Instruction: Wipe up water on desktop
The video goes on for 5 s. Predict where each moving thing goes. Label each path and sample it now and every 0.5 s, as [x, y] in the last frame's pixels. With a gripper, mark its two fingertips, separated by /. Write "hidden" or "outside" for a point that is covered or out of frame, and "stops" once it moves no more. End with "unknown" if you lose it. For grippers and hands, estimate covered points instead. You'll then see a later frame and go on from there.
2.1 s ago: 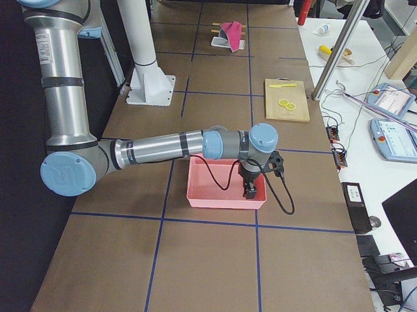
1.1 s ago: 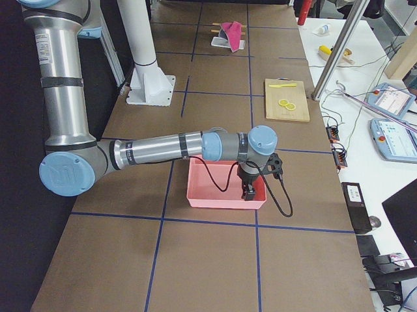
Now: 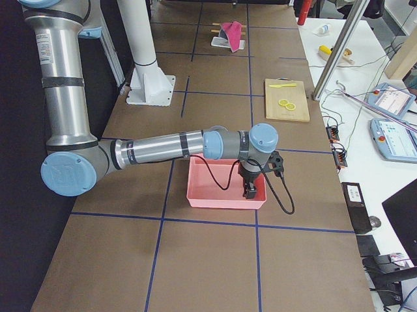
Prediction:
pink cloth: [231, 35] [231, 35] [231, 35] [231, 35] [232, 34] [236, 34] [238, 43] [235, 59] [234, 67] [233, 74] [230, 77]
robot's left gripper: [235, 6]/[234, 10] [237, 16]/[235, 21] [235, 22]/[233, 25] [235, 24]/[234, 27] [235, 25]/[235, 25] [237, 23]/[237, 23] [241, 33]/[241, 33] [237, 51]/[237, 51] [237, 61]/[237, 61] [236, 64]/[237, 64] [232, 67]/[232, 67]
robot's right gripper: [240, 174]/[245, 195] [240, 174]/[245, 195] [239, 174]/[244, 195] [239, 174]/[244, 195] [239, 174]/[243, 195] [240, 170]/[245, 190] [243, 154]/[252, 173] [244, 129]/[252, 146] [232, 98]/[238, 112] [222, 78]/[229, 90] [217, 72]/[224, 82]

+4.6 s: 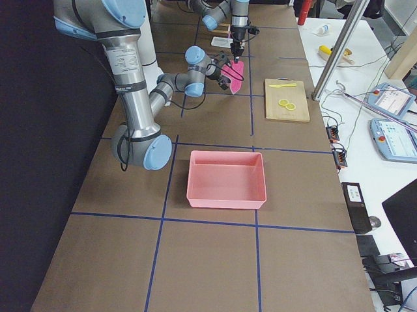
pink cloth: [233, 76] [229, 78] [224, 80] [221, 81] [219, 81] [217, 91] [214, 100] [214, 108] [215, 113] [217, 118] [217, 103]
robot's left gripper: [236, 65]/[236, 65] [231, 68]/[231, 69] [227, 70]/[227, 71] [223, 70]/[223, 70] [222, 70]/[222, 70] [221, 68]/[223, 69] [227, 55]/[232, 57] [235, 44]/[240, 46] [243, 31]/[246, 33] [245, 23]/[248, 25] [246, 13]/[247, 17]
robot's right gripper: [220, 76]/[228, 88] [216, 71]/[224, 82] [216, 70]/[224, 80] [216, 71]/[224, 80] [218, 74]/[223, 79] [221, 77]/[222, 78] [218, 89]/[218, 90] [212, 119]/[212, 120] [215, 138]/[215, 139] [218, 119]/[218, 120] [219, 96]/[219, 97]

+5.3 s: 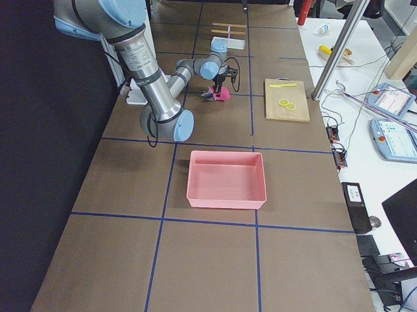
pink cloth: [217, 94] [216, 101] [215, 108] [214, 114] [213, 113] [213, 113] [215, 123] [221, 148] [226, 171] [226, 180] [227, 190]
robot's left gripper: [245, 11]/[246, 15] [245, 6]/[244, 11] [244, 4]/[242, 9] [243, 3]/[242, 9] [243, 4]/[242, 9] [243, 4]/[242, 10] [243, 4]/[242, 10] [243, 4]/[242, 9] [243, 4]/[241, 10] [238, 3]/[237, 9] outside/[235, 3]
robot's right gripper: [218, 96]/[218, 97] [215, 117]/[215, 118] [215, 129]/[215, 130] [214, 111]/[214, 112] [214, 97]/[214, 98] [213, 105]/[213, 106] [217, 122]/[217, 124] [227, 144]/[227, 145] [228, 171]/[228, 173] [228, 179]/[229, 184] [231, 171]/[232, 189]

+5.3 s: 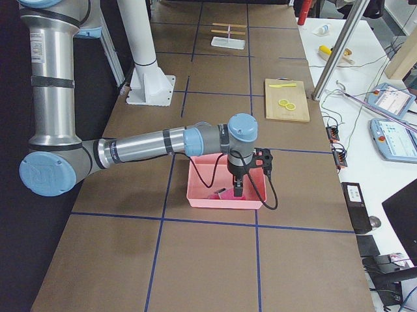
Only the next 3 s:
robot's right gripper: [236, 174]/[237, 195] [237, 184]/[237, 206] stops

